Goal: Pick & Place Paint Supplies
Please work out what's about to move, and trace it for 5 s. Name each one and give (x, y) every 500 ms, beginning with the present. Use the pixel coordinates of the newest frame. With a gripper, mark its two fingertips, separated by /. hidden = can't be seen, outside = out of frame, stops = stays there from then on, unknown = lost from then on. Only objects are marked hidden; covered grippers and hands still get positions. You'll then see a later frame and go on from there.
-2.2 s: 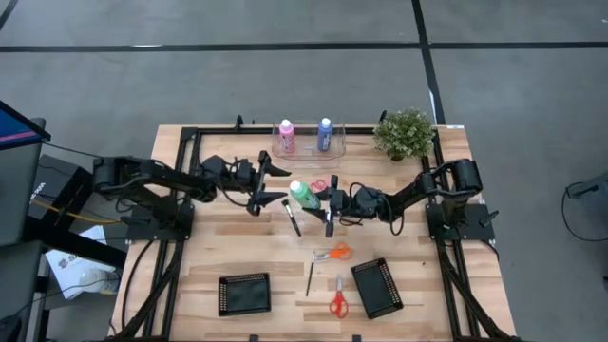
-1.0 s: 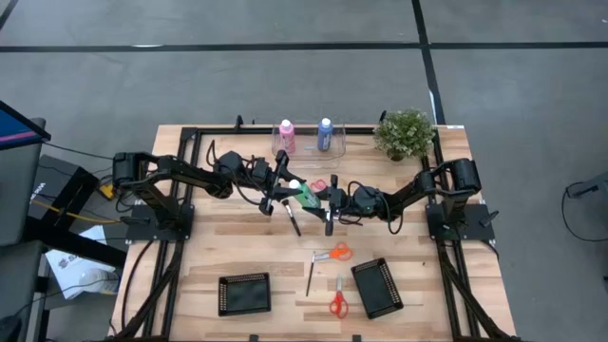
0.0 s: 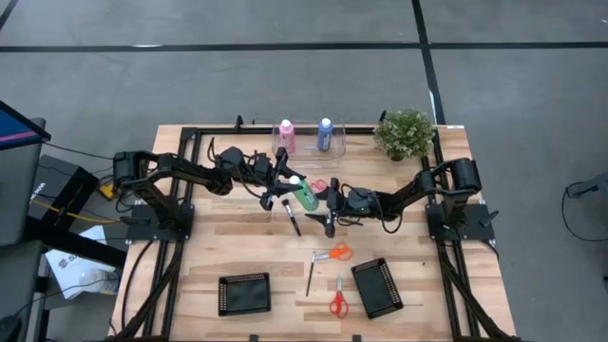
green paint bottle: (304, 194) (311, 185) (316, 158) (306, 140) (308, 147) stops
robot's left gripper: (305, 177)/(303, 183) (308, 169)/(306, 176) (317, 143)/(317, 149) (310, 127)/(311, 133) (314, 134)/(316, 140) (312, 134)/(314, 140) (311, 137)/(313, 142) (311, 138)/(313, 144) (312, 137)/(314, 144) (311, 136)/(313, 143) (312, 132)/(314, 139)
robot's right gripper: (305, 215)/(308, 199) (337, 205)/(339, 188) (354, 201)/(357, 185) stops

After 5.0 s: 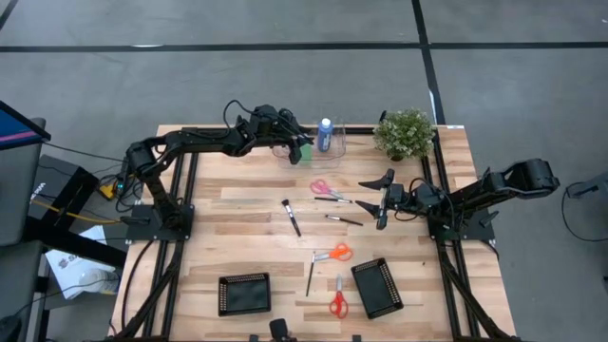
small black paintbrush with silver band: (344, 219) (344, 219) (344, 219) (344, 219) (344, 219) (344, 220) hidden (342, 233) (359, 256) (372, 282) hidden
robot's left gripper: (312, 132)/(314, 139) (310, 130)/(311, 138) (272, 167)/(273, 176) (263, 186)/(263, 195) stops
robot's right gripper: (355, 200)/(358, 184) (355, 201)/(358, 185) (335, 210)/(338, 194) (338, 228)/(338, 212) (337, 228)/(338, 215) (340, 227)/(340, 226) (339, 226)/(339, 226) (335, 230)/(335, 230) (357, 257)/(357, 257) (371, 283)/(371, 283) (375, 288)/(375, 288)

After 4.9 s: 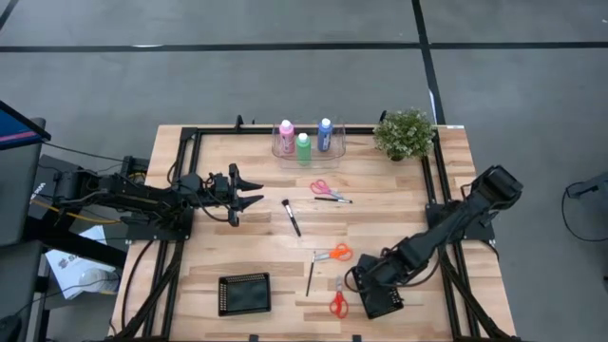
slim black paintbrush: (333, 199) (333, 199) (333, 199) (333, 199) (333, 199) (333, 199) (333, 199) (334, 201) (335, 207) (337, 215) (337, 226)
robot's right gripper: (375, 288)/(375, 288) (372, 288)/(373, 285) (368, 285)/(371, 273) (341, 239)/(343, 227) (318, 214)/(319, 203) (335, 208)/(336, 198) (336, 206)/(337, 197) (335, 207)/(336, 199) (338, 209)/(338, 209) (334, 215)/(334, 215) (338, 226)/(338, 226)

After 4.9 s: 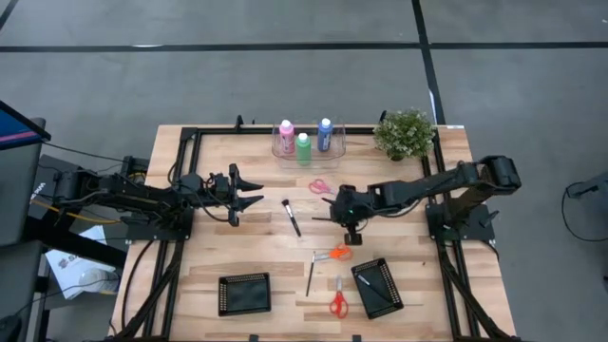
slim black paintbrush: (333, 220) (351, 249) (365, 273) (373, 287) hidden hidden hidden (374, 291) stops
robot's left gripper: (264, 188)/(264, 196) (264, 188)/(264, 196) (264, 188)/(264, 196) (264, 188)/(264, 196) (264, 188)/(264, 196) (264, 188)/(264, 196) (271, 202)/(271, 211) (287, 210)/(284, 222) (293, 211)/(287, 221) (291, 211)/(287, 218) (290, 214)/(290, 215)
robot's right gripper: (335, 222)/(335, 222) (355, 251)/(355, 251) (382, 283)/(382, 283) (383, 286)/(383, 286) (381, 288)/(382, 281) (349, 265)/(352, 254) (326, 237)/(327, 223) (320, 228)/(322, 215) (326, 238)/(326, 225) (329, 246)/(328, 233) (329, 248)/(328, 235)

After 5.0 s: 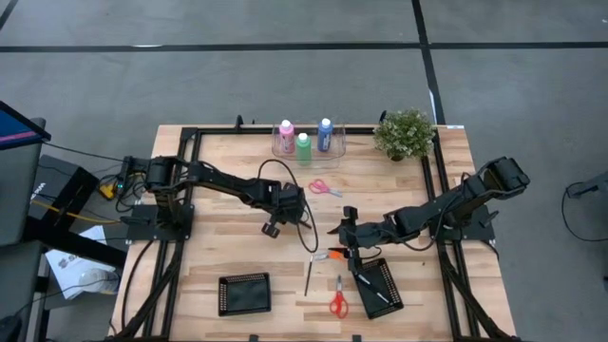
wide black paintbrush: (295, 217) (300, 216) (298, 208) (297, 201) (306, 202) (315, 202) (319, 201) (321, 199) (320, 199) (315, 199) (310, 199)
robot's left gripper: (290, 214)/(290, 215) (297, 211)/(297, 213) (294, 202)/(294, 204) (307, 200)/(307, 201) (320, 199)/(320, 200) (326, 200)/(326, 202) stops
robot's right gripper: (329, 248)/(328, 235) (323, 236)/(324, 222) (328, 225)/(329, 211) (326, 212)/(327, 198) (324, 206)/(325, 192) (324, 203)/(325, 193) (324, 199)/(324, 198) (324, 198)/(324, 198) (324, 199)/(324, 199) (323, 198)/(323, 198) (317, 207)/(317, 197)

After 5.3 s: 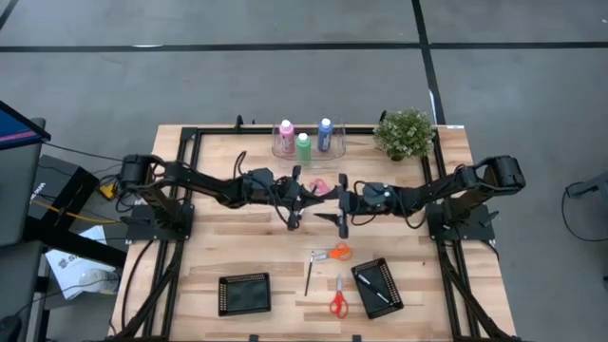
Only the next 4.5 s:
wide black paintbrush: (307, 199) (306, 200) (305, 201) (306, 198) (305, 192) (302, 185) (298, 179) stops
robot's left gripper: (324, 201)/(324, 201) (294, 208)/(294, 208) (304, 208)/(305, 214) (301, 205)/(304, 212) (301, 208)/(303, 213) (296, 209)/(296, 210) (296, 202)/(296, 202) (292, 177)/(293, 181) (299, 174)/(299, 174) (295, 179)/(295, 179)
robot's right gripper: (314, 212)/(314, 198) (321, 213)/(322, 201) (323, 215)/(324, 203) (330, 214)/(332, 202) (331, 216)/(333, 205) (329, 221)/(331, 210) (344, 216)/(345, 206) (346, 206)/(348, 196) stops

